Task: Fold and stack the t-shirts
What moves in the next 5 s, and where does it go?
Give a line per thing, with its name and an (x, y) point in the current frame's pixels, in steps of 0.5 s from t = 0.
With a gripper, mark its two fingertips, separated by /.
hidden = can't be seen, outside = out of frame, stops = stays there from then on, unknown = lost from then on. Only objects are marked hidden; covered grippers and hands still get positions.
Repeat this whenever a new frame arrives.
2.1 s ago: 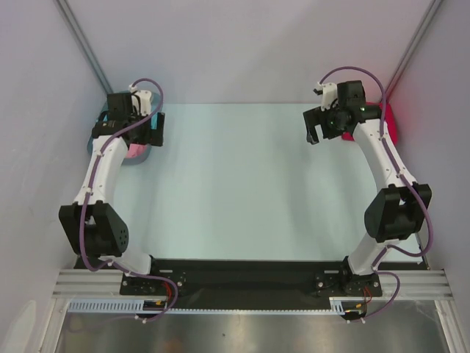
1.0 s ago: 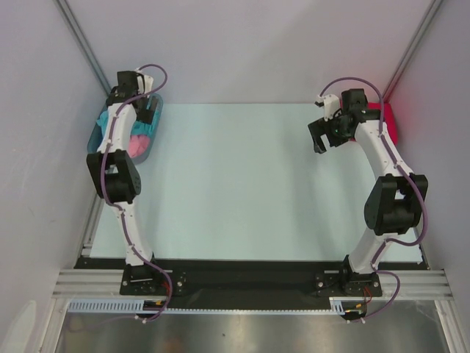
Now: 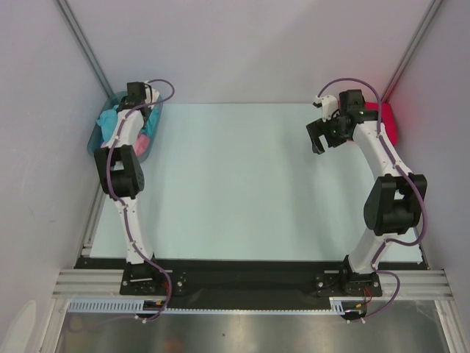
teal t-shirt: (129, 122) (161, 119) (238, 135) (242, 176) (242, 176) (242, 176) (242, 176) (242, 175) (241, 172) (235, 167) (229, 159)
robot's left gripper: (134, 126)/(134, 126) (156, 85)/(156, 85) (212, 111)/(213, 112) (210, 117)/(224, 134) (219, 174)/(220, 192) (240, 176)/(239, 196) (248, 194)/(246, 214) (246, 199)/(246, 204) (240, 164)/(240, 164) (213, 119)/(213, 119) (203, 98)/(203, 98)
robot's right gripper: (314, 151)/(334, 140) (312, 158)/(332, 147) (305, 158)/(324, 146) (303, 158)/(323, 145) (302, 172)/(318, 154) (319, 165)/(337, 149) (324, 162)/(343, 146) (324, 161)/(344, 146) (323, 164)/(342, 148) (312, 171)/(330, 155) (298, 177)/(314, 160)

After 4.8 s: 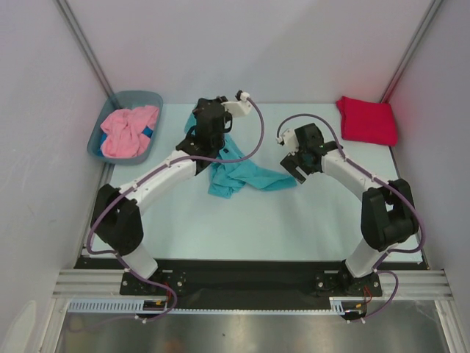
teal t-shirt: (230, 160) (228, 155) (212, 128) (197, 110) (210, 135) (214, 142) (207, 134) (202, 126) stops
robot's left gripper: (203, 100)/(203, 100) (205, 89)/(205, 89) (195, 46)/(195, 46) (181, 30)/(181, 30) (248, 137)/(248, 137) (256, 159)/(256, 159) (210, 74)/(210, 74) (187, 40)/(187, 40) (194, 46)/(194, 46) (185, 35)/(185, 35) (187, 36)/(187, 36)
robot's right gripper: (301, 176)/(318, 158) (288, 183)/(304, 169) (287, 175)/(303, 169) (284, 174)/(301, 168) (283, 174)/(300, 167) (286, 173)/(304, 166) (276, 172)/(291, 168) (252, 153)/(263, 154) (237, 171)/(248, 160) (244, 163)/(254, 147) (246, 175)/(251, 155)

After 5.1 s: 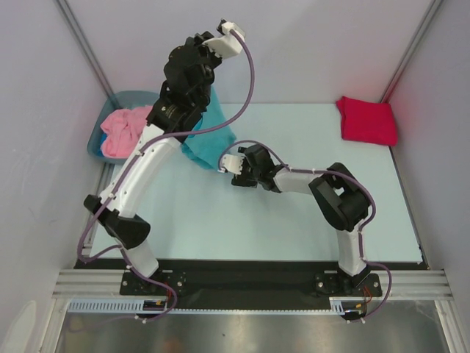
robot's left gripper: (190, 38)/(190, 38) (193, 35)/(193, 35) (188, 25)/(188, 25) (191, 38)/(191, 38) (193, 40)/(193, 40) (195, 33)/(195, 33) (199, 35)/(199, 35) (197, 31)/(197, 31) stops
robot's right gripper: (246, 177)/(250, 156) (232, 184)/(232, 164) (226, 170)/(226, 170) (245, 156)/(245, 156) (268, 143)/(272, 128) (243, 154)/(249, 137) (222, 166)/(227, 149) (218, 173)/(222, 159) (220, 176)/(223, 165) (223, 175)/(226, 165) (223, 169)/(226, 160)

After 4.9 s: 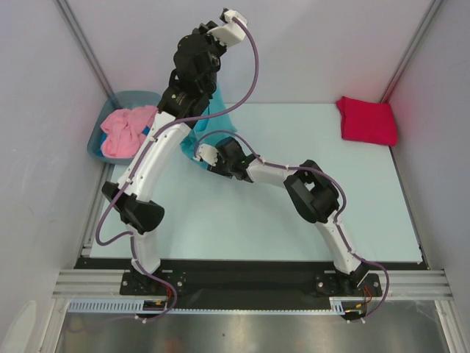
teal t-shirt: (206, 126) (206, 126) (208, 126) (216, 122) (229, 119) (229, 120) (223, 123) (222, 124) stops
robot's right gripper: (223, 170)/(226, 160) (224, 165)/(224, 165) (229, 164)/(229, 164) (241, 151)/(241, 151) (265, 136)/(265, 136) (263, 150)/(269, 135) (246, 163)/(251, 149) (237, 162)/(240, 148) (235, 170)/(240, 159) (226, 146)/(228, 143) (235, 139)/(235, 139)

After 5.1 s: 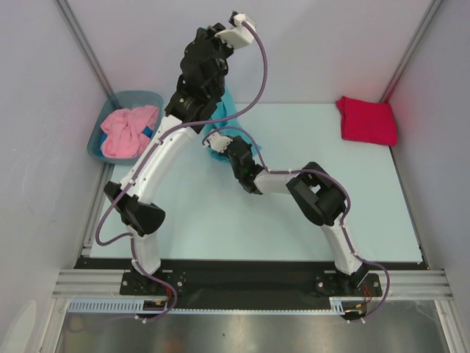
teal t-shirt: (225, 126) (228, 124) (241, 115) (271, 128) (278, 135) (273, 139) stops
robot's left gripper: (202, 29)/(202, 29) (201, 28)/(201, 28) (205, 46)/(205, 46) (234, 87)/(246, 113) (226, 92)/(238, 109) (211, 98)/(226, 116) (192, 92)/(209, 108) (191, 91)/(209, 107) (189, 90)/(207, 106) stops
robot's right gripper: (239, 136)/(239, 136) (263, 119)/(263, 119) (303, 96)/(303, 96) (327, 68)/(327, 68) (317, 68)/(317, 68) (296, 87)/(311, 76) (246, 143)/(255, 127) (253, 154)/(261, 139) (255, 156)/(261, 144) (262, 153)/(262, 152) (266, 148)/(266, 148)

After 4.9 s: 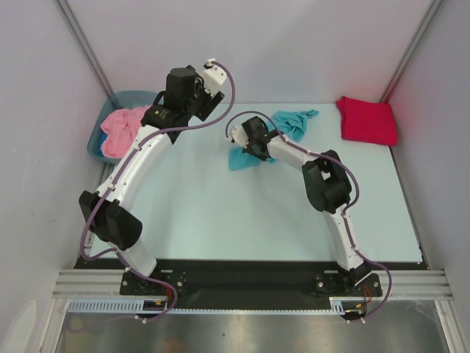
teal t-shirt: (272, 140) (286, 138) (302, 150) (316, 159) (322, 163) (322, 163) (322, 163) (323, 163) (323, 163) (272, 158) (245, 161)
robot's left gripper: (188, 87)/(207, 103) (191, 86)/(209, 101) (195, 85)/(213, 101) (201, 85)/(218, 101) (249, 113)/(259, 132) (272, 145)/(277, 162) (277, 156)/(282, 172) (276, 154)/(281, 166) (277, 156)/(277, 156) (219, 116)/(219, 116) (214, 108)/(227, 130)
robot's right gripper: (265, 152)/(265, 152) (294, 133)/(294, 133) (350, 159)/(350, 159) (354, 170)/(368, 151) (337, 157)/(351, 139) (363, 132)/(383, 117) (363, 131)/(384, 118) (362, 132)/(383, 120) (358, 132)/(379, 120) (356, 127)/(377, 114) (338, 130)/(357, 115)

